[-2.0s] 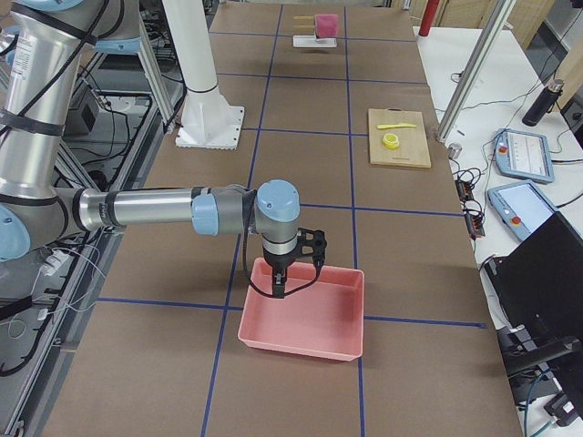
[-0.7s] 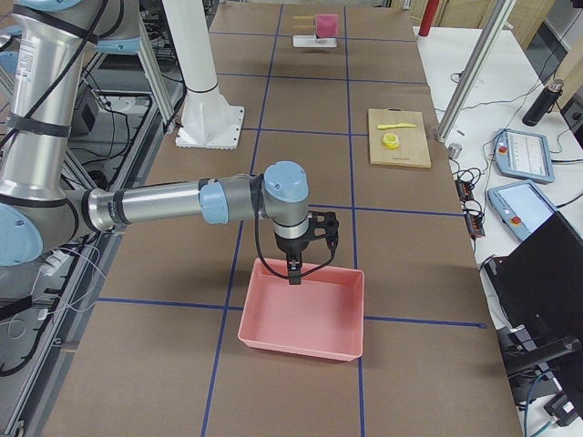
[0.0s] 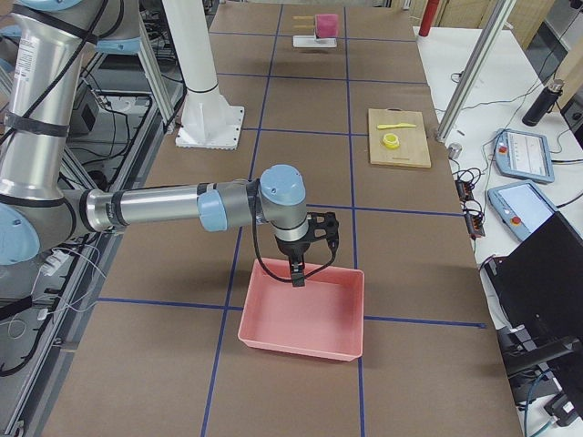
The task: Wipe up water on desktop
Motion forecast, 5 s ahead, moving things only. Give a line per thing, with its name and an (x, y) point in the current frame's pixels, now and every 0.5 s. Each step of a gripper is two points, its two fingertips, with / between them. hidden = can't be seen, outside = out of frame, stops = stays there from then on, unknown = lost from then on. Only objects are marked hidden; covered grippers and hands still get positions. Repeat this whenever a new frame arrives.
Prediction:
pink and gray cloth: (326, 25) (326, 25) (326, 25) (326, 25) (327, 25) (327, 25) (335, 23) (347, 20) (356, 26) (355, 52) (351, 71)
robot's left gripper: outside (327, 7)/(323, 12) (325, 13)/(322, 17) (325, 16)/(323, 19) (324, 18)/(324, 18) (324, 18)/(324, 18) (333, 15)/(333, 15) (350, 7)/(350, 7) (354, 12)/(354, 12) (355, 41)/(355, 41) (352, 66)/(352, 66)
robot's right gripper: (299, 253)/(301, 283) (298, 254)/(300, 284) (298, 254)/(300, 284) (298, 254)/(300, 284) (298, 255)/(300, 284) (298, 254)/(300, 284) (304, 246)/(307, 276) (317, 227)/(327, 254) (325, 196)/(341, 218) (334, 161)/(350, 181) (336, 126)/(352, 140)

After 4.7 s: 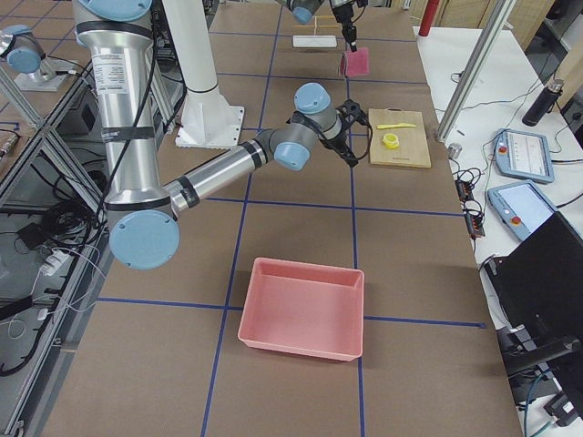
pink and gray cloth: (355, 62) (349, 77) (342, 91) (338, 92) (333, 93) (331, 93) (330, 92) (327, 94) (319, 108) (319, 119) (329, 125)
robot's left gripper: (354, 53)/(354, 53) (350, 72)/(350, 72) (342, 80)/(342, 80) (334, 83)/(334, 83) (327, 83)/(327, 83) (324, 81)/(324, 81) (324, 81)/(324, 81) (324, 81)/(324, 81) (324, 81)/(324, 81) (323, 76)/(328, 74) (330, 66)/(332, 66)
robot's right gripper: (337, 147)/(353, 165) (332, 116)/(347, 129) (320, 107)/(335, 116) (316, 108)/(330, 115) (320, 111)/(328, 115) (320, 111)/(328, 115) (322, 112)/(325, 113) (323, 112)/(324, 113) (325, 112)/(325, 112) (330, 109)/(331, 109) (340, 108)/(341, 108)

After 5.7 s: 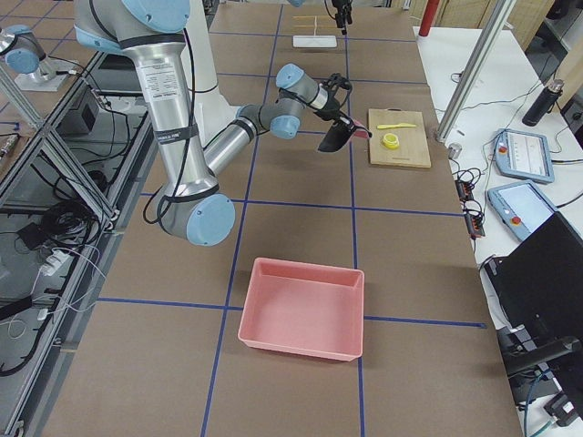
pink and gray cloth: (343, 134) (329, 162) (316, 181) (304, 179) (305, 157) (307, 137) (305, 148) (301, 163) (293, 182) (288, 193) (292, 172)
robot's left gripper: (349, 26)/(344, 36) outside/(345, 2) outside stops
robot's right gripper: (355, 130)/(355, 130) (348, 162)/(348, 163) (325, 181)/(325, 181) (311, 175)/(312, 175) (313, 149)/(314, 149) (311, 129)/(311, 129) (306, 140)/(306, 140) (293, 168)/(293, 168) (282, 197)/(282, 197) (277, 192)/(277, 192) (290, 164)/(290, 164)

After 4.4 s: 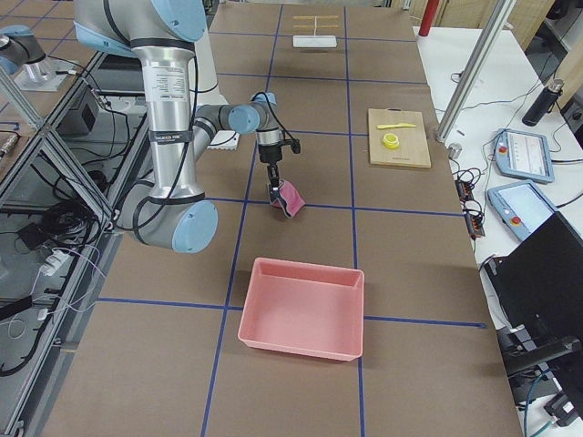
pink and gray cloth: (287, 198) (291, 175) (298, 163) (306, 153) (314, 143) (319, 160) (323, 188) (327, 206) (326, 181) (325, 157) (327, 139)
robot's right gripper: (277, 198)/(277, 198) (287, 168)/(287, 169) (301, 147)/(301, 147) (312, 128)/(312, 128) (318, 131)/(318, 131) (327, 161)/(327, 161) (329, 194)/(329, 195) (327, 213)/(327, 213) (338, 184)/(338, 184) (328, 147)/(328, 148) (324, 120)/(324, 121)

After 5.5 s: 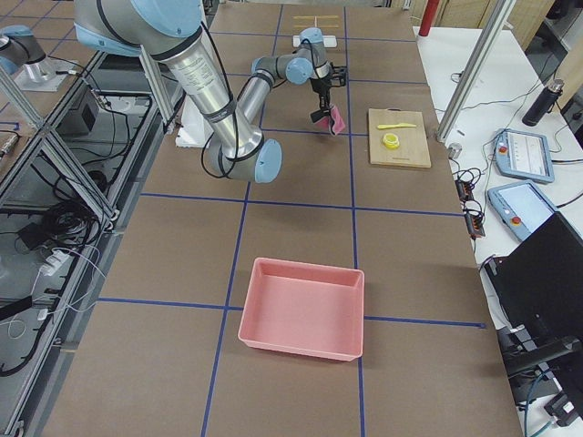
pink and gray cloth: (329, 120) (331, 137) (321, 167) (301, 206) (274, 248) (264, 279) (261, 300) (273, 303) (278, 304) stops
robot's right gripper: (328, 116)/(328, 116) (334, 131)/(334, 131) (328, 160)/(328, 160) (303, 203)/(303, 204) (273, 247)/(273, 248) (262, 287)/(262, 288) (255, 292)/(257, 301) (258, 278)/(268, 306) (257, 282)/(268, 310) (267, 277)/(278, 305) (290, 283)/(300, 313)

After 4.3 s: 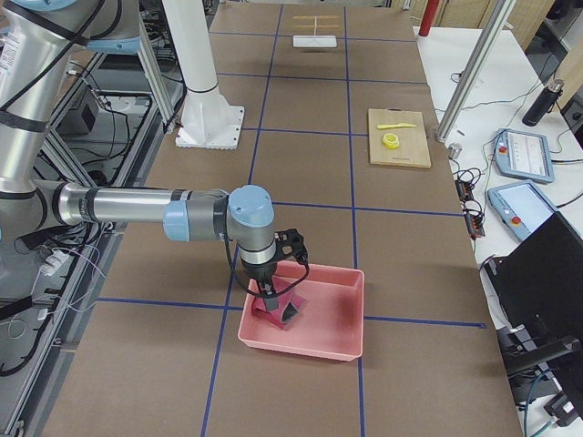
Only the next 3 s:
robot's right gripper: (261, 279)/(271, 308) (281, 278)/(293, 307) (297, 283)/(301, 314) (299, 276)/(299, 308) stops

